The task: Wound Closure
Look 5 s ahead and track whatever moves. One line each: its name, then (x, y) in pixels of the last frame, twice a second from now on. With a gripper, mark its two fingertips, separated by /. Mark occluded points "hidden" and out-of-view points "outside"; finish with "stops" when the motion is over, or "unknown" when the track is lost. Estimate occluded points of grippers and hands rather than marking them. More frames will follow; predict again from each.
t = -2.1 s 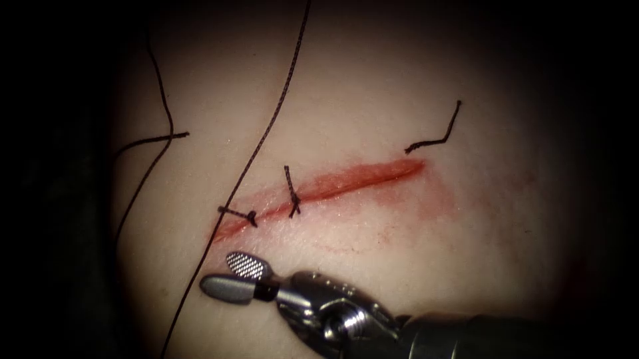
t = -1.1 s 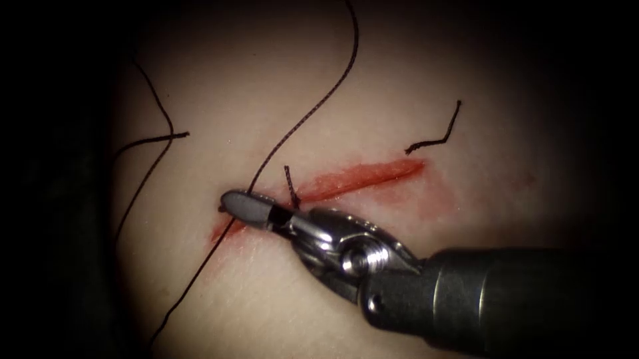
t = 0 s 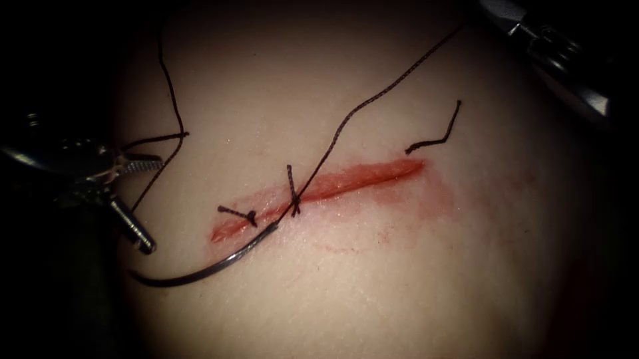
curved suture needle: (208, 268) (211, 268) (213, 268) (217, 268) (221, 269) (224, 252) (242, 192) (272, 98) (284, 123) (296, 148) (325, 173)
long black suture thread: (334, 110) (336, 109) (337, 108) (337, 108) (337, 108) (295, 87) (259, 56) (240, 22) (250, 51) (260, 81) (330, 130)
left gripper: (161, 163)/(152, 249) (170, 216)/(164, 279) (179, 269)/(175, 309) (186, 301)/(186, 331) (189, 250)/(191, 321) (193, 254)/(192, 289) (209, 221)/(209, 228) (236, 142)/(240, 147) (253, 157)/(257, 163) (271, 173)/(275, 178) (246, 124)/(252, 149)
right gripper: (479, 1)/(483, 0) (483, 1)/(487, 0) (486, 1)/(491, 0) (488, 1)/(493, 0) (482, 2)/(487, 0) (489, 2)/(495, 0) (458, 40)/(472, 35) (389, 110)/(418, 101) (344, 106)/(360, 101) (299, 103)/(303, 101) (353, 102)/(352, 94)

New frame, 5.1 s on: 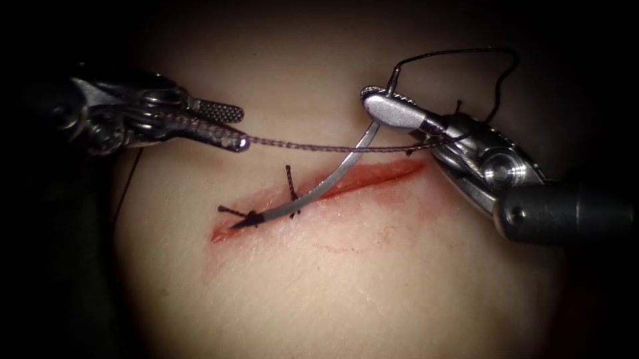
curved suture needle: (330, 177) (324, 189) (326, 196) (332, 207) (324, 182) (327, 184) (333, 194) (358, 166) (404, 96) (395, 76) (382, 82)
long black suture thread: (344, 140) (384, 189) (389, 198) (388, 201) (375, 176) (363, 187) (354, 201) (351, 178) (346, 158) (346, 179) (344, 200)
left gripper: (242, 115)/(248, 144) (292, 216)/(288, 221) (305, 234)/(303, 245) (321, 247)/(318, 254) (323, 223)/(319, 229) (327, 223)/(323, 228) (333, 228)/(330, 232) (324, 198)/(322, 206) (314, 150)/(315, 163) (354, 189)/(356, 198) (348, 225)/(352, 234)
right gripper: (364, 102)/(362, 93) (360, 119)/(350, 98) (359, 128)/(350, 104) (358, 142)/(349, 115) (358, 97)/(376, 54) (349, 106)/(367, 72) (338, 126)/(346, 106) (359, 99)/(364, 83) (417, 44)/(426, 26) (413, 25)/(424, 9) (397, 32)/(412, 13)

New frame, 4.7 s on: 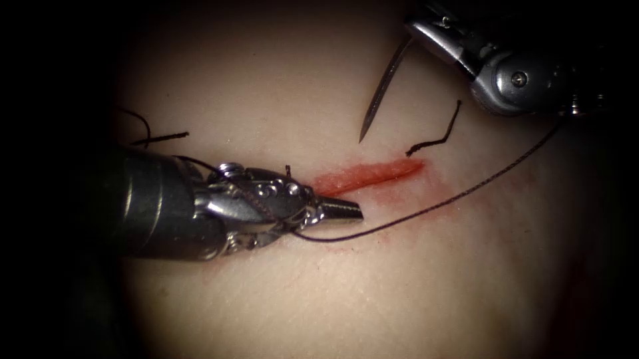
curved suture needle: (389, 74) (377, 87) (365, 108) (360, 114) (351, 120) (343, 125) (340, 131) (339, 137) (337, 143) (342, 136) (345, 131)
long black suture thread: (344, 189) (344, 206) (344, 214) (342, 212) (334, 211) (329, 213) (327, 216) (326, 217) (324, 219) (329, 216) (331, 214)
left gripper: (359, 207)/(362, 216) (340, 236)/(344, 245) (360, 229)/(365, 237) (349, 213)/(355, 222) (340, 215)/(346, 223) stops
right gripper: (407, 23)/(419, 7) (390, 38)/(406, 17) (379, 63)/(391, 40) (372, 68)/(384, 47) (357, 77)/(369, 55) (342, 86)/(354, 64) (335, 94)/(345, 71) (332, 101)/(342, 78) (329, 108)/(338, 86) (335, 101)/(345, 79) (338, 99)/(348, 76)

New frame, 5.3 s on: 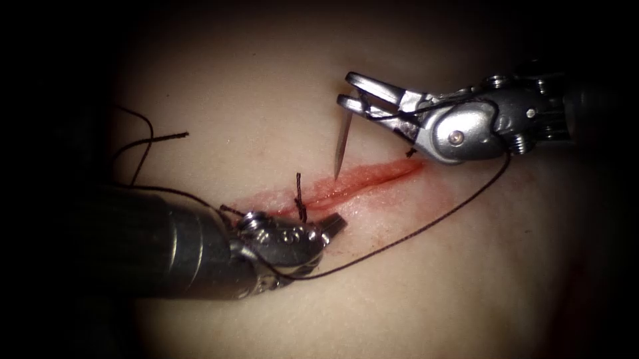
curved suture needle: (345, 131) (341, 141) (337, 151) (332, 162) (331, 167) (330, 173) (321, 185) (314, 195) (324, 184) (337, 164) (339, 157)
long black suture thread: (329, 214) (324, 219) (319, 224) (315, 228) (312, 232) (310, 235) (307, 240) (305, 243) (308, 239) (316, 231) (320, 227)
left gripper: (339, 215)/(345, 223) (338, 215)/(344, 223) (337, 215)/(343, 223) (336, 214)/(342, 222) (336, 214)/(342, 222) (336, 214)/(342, 222) (336, 215)/(342, 223) (336, 216)/(342, 224) (335, 218)/(341, 226) (331, 226)/(337, 235) (327, 231)/(333, 240)
right gripper: (337, 99)/(346, 76) (331, 110)/(340, 88) (325, 122)/(333, 100) (319, 134)/(326, 113) (315, 144)/(321, 124) (311, 155)/(317, 136) (303, 171)/(307, 152) (298, 183)/(302, 164) (307, 171)/(313, 153) (319, 144)/(327, 125) (325, 136)/(333, 116)

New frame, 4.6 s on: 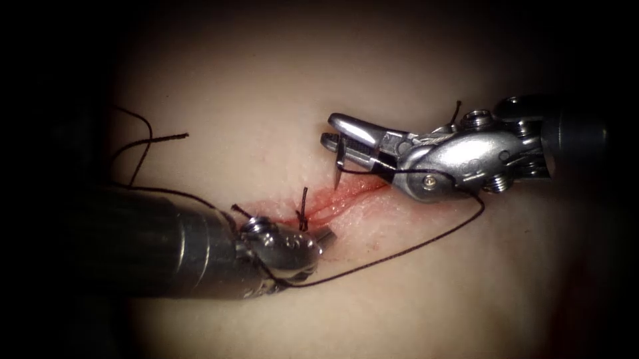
curved suture needle: (339, 161) (339, 157) (338, 154) (337, 151) (338, 156) (339, 161) (332, 168) (320, 189) (323, 209) (336, 208) (335, 204)
long black suture thread: (318, 229) (321, 226) (321, 226) (321, 225) (319, 227) (317, 229) (311, 233) (304, 242) (308, 248) (313, 246) (313, 240)
right gripper: (321, 139)/(329, 119) (326, 136)/(334, 116) (325, 133)/(334, 112) (324, 130)/(333, 108) (324, 135)/(332, 114) (323, 141)/(331, 120) (315, 151)/(321, 132) (301, 183)/(303, 167) (304, 208)/(307, 192) (323, 202)/(324, 187) (323, 196)/(326, 178)

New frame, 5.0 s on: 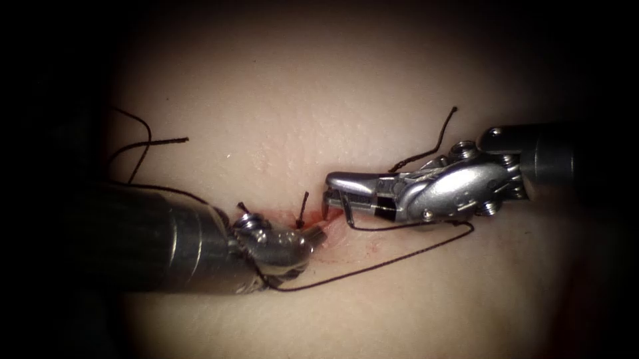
curved suture needle: (335, 204) (332, 207) (329, 210) (339, 185) (345, 167) (341, 152) (335, 157) (327, 144) (329, 142) (330, 145) (329, 150)
long black suture thread: (313, 240) (311, 240) (310, 241) (318, 231) (326, 222) (325, 202) (317, 197) (318, 179) (318, 178) (316, 179) (313, 181)
right gripper: (323, 196)/(326, 178) (320, 200)/(322, 181) (316, 205)/(318, 185) (329, 171)/(334, 151) (339, 149)/(345, 128) (337, 116)/(343, 96) (325, 118)/(328, 99) (309, 97)/(311, 82) (312, 95)/(314, 80) (312, 98)/(314, 84) (310, 104)/(313, 91)

